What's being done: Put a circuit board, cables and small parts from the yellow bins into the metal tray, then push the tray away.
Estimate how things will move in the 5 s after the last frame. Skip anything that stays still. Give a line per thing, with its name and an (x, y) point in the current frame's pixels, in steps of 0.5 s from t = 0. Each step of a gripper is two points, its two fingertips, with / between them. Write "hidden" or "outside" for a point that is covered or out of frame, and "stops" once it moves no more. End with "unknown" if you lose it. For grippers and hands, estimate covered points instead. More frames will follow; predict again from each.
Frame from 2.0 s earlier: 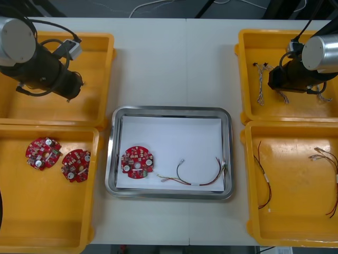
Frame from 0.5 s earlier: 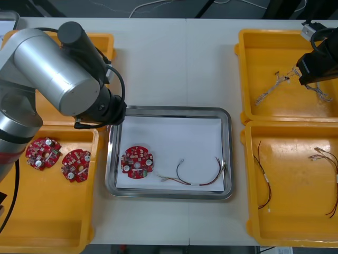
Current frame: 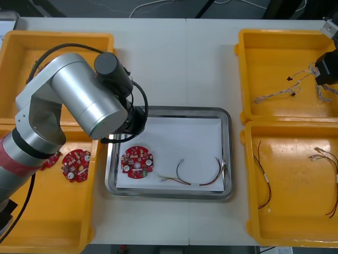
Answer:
loose white twisted cable: (316, 79) (324, 66) (323, 61) (321, 50) (319, 41) (318, 41) (315, 45) (303, 63) (290, 80) (280, 95) (280, 95)
bundled white twisted cable: (277, 95) (289, 88) (288, 84) (288, 76) (286, 70) (279, 68) (285, 75) (281, 80) (276, 85) (273, 89) (273, 89)
robot's left gripper: (131, 126)/(126, 126) (137, 128)/(132, 127) (135, 127)/(129, 127) (138, 127)/(125, 126) (141, 128)/(124, 128) (126, 108)/(108, 111) (98, 95)/(79, 99) (79, 81)/(62, 84) (61, 80)/(44, 82) (46, 84)/(29, 88) (34, 80)/(21, 92)
robot's right gripper: (318, 83)/(319, 83) (329, 73)/(330, 73) (327, 69)/(327, 69) (327, 43)/(328, 43) (322, 46)/(323, 46) (320, 47)/(320, 47) (320, 47)/(320, 47) (313, 48)/(327, 46) (310, 52)/(330, 49) (308, 78)/(326, 76) (295, 82)/(313, 83)

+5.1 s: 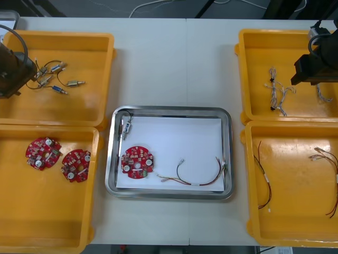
loose white twisted cable: (280, 95) (280, 95) (280, 95) (280, 95) (280, 95) (280, 95) (281, 93) (283, 89) (294, 72) (282, 58) (246, 72)
robot's left gripper: (33, 80)/(19, 92) (38, 84)/(25, 96) (47, 80)/(35, 91) (52, 83)/(40, 95) (53, 86)/(42, 97) (53, 84)/(42, 96) (55, 84)/(44, 95) (59, 85)/(48, 96) (60, 90)/(51, 98) (58, 92)/(55, 96) (55, 85)/(51, 89)
robot's right gripper: (293, 83)/(310, 84) (284, 94)/(301, 95) (278, 101)/(293, 102) (277, 103)/(293, 104) (276, 103)/(290, 105) (275, 100)/(290, 102) (282, 103)/(283, 103) (283, 91)/(284, 91) (297, 71)/(298, 71) (289, 63)/(289, 63) (247, 69)/(247, 69)

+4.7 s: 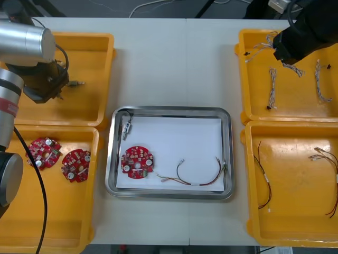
small blue solenoid with wire: (55, 92) (54, 81) (59, 69) (66, 70) (73, 76) (71, 80) (69, 83) (78, 96) (97, 118) hidden hidden
loose white twisted cable: (275, 53) (227, 86) (196, 112) (187, 130) (188, 133) (190, 130) stops
robot's left gripper: (58, 92)/(54, 96) (56, 83)/(51, 87) (63, 68)/(58, 71) (72, 72)/(66, 73) (80, 80)/(74, 80) (75, 83)/(69, 82) (75, 86)/(69, 84) (78, 95)/(72, 94) (103, 127)/(96, 127) (119, 142)/(113, 141) (134, 141)/(129, 140)
robot's right gripper: (277, 57)/(277, 57) (226, 85)/(226, 85) (192, 114)/(192, 113) (184, 132)/(184, 132) (188, 136)/(188, 136) (191, 143)/(192, 127) (195, 136)/(197, 119) (208, 120)/(218, 106) (229, 92)/(245, 85) (266, 87)/(284, 85) (300, 96)/(319, 97)

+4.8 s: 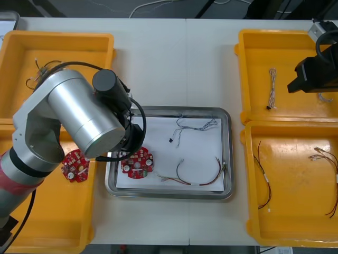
robot's left gripper: (129, 143)/(123, 143) (141, 136)/(135, 136) (145, 132)/(140, 132) (145, 129)/(139, 129) (149, 129)/(137, 130) (150, 129)/(133, 130) (148, 114)/(130, 116) (118, 101)/(99, 104) (72, 101)/(54, 99) (37, 119)/(17, 120) (26, 121)/(5, 123)
robot's right gripper: (289, 91)/(308, 90) (309, 108)/(328, 109) (316, 130)/(336, 132) (318, 137)/outside (317, 135)/(337, 136) (314, 133)/(334, 133) (305, 131)/(325, 130) (275, 136)/(292, 131) (238, 156)/(251, 145) (191, 174)/(200, 157) (174, 184)/(176, 165)

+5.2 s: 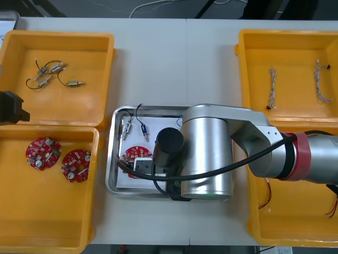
metal tray lined with white paper: (169, 152) (169, 152) (169, 152) (169, 148) (170, 139) (172, 130) (174, 118) (175, 102) (176, 85) (176, 72) (174, 63)
round red circuit board: (137, 162) (137, 162) (137, 162) (137, 158) (139, 149) (140, 140) (142, 127) (144, 110) (147, 94) (148, 80) (146, 72)
red and black cable: hidden (193, 174) (193, 174) (193, 168) (194, 160) (195, 150) (195, 138) (195, 123) (195, 108) (194, 93) (194, 81)
small silver solenoid with wire: (127, 126) (127, 126) (127, 126) (125, 123) (127, 115) (130, 106) (132, 95) (136, 80) (139, 65) (140, 53) (138, 45)
small blue solenoid with wire: (144, 128) (144, 128) (144, 128) (142, 124) (144, 116) (146, 108) (148, 97) (152, 82) (155, 67) (155, 55) (152, 46)
loose white twisted cable: (191, 128) (191, 128) (191, 128) (189, 123) (190, 115) (192, 107) (194, 97) (196, 84) (199, 70) (198, 58) (194, 48)
robot's right gripper: (174, 188)/(175, 168) (169, 198)/(168, 179) (165, 200)/(164, 181) (168, 193)/(168, 187) (169, 189)/(168, 183) (169, 176)/(170, 171) (174, 158)/(174, 153) (179, 134)/(179, 130) (174, 120)/(175, 116) (174, 107)/(175, 103) (172, 94)/(172, 90)

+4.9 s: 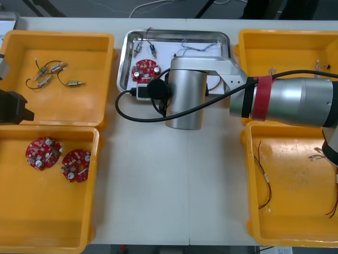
metal tray lined with white paper: (174, 63) (174, 59) (173, 55) (173, 51) stops
round red circuit board: (146, 72) (146, 68) (146, 64) (146, 60) stops
red and black cable: (194, 81) (193, 78) (193, 74) (193, 70) stops
small silver solenoid with wire: (138, 46) (138, 41) (137, 37) (137, 33) stops
small blue solenoid with wire: (152, 47) (152, 43) (152, 39) (152, 34) stops
loose white twisted cable: (194, 49) (193, 45) (192, 41) (191, 37) stops
robot's right gripper: (173, 96)/(173, 93) (172, 85)/(172, 82) (170, 83)/(170, 77) (175, 94)/(176, 78) (178, 104)/(182, 88) (198, 103)/(209, 88) (240, 107)/(256, 97) (280, 118)/(299, 114) (313, 122)/(335, 123) (326, 131)/outside (316, 133)/(337, 137)

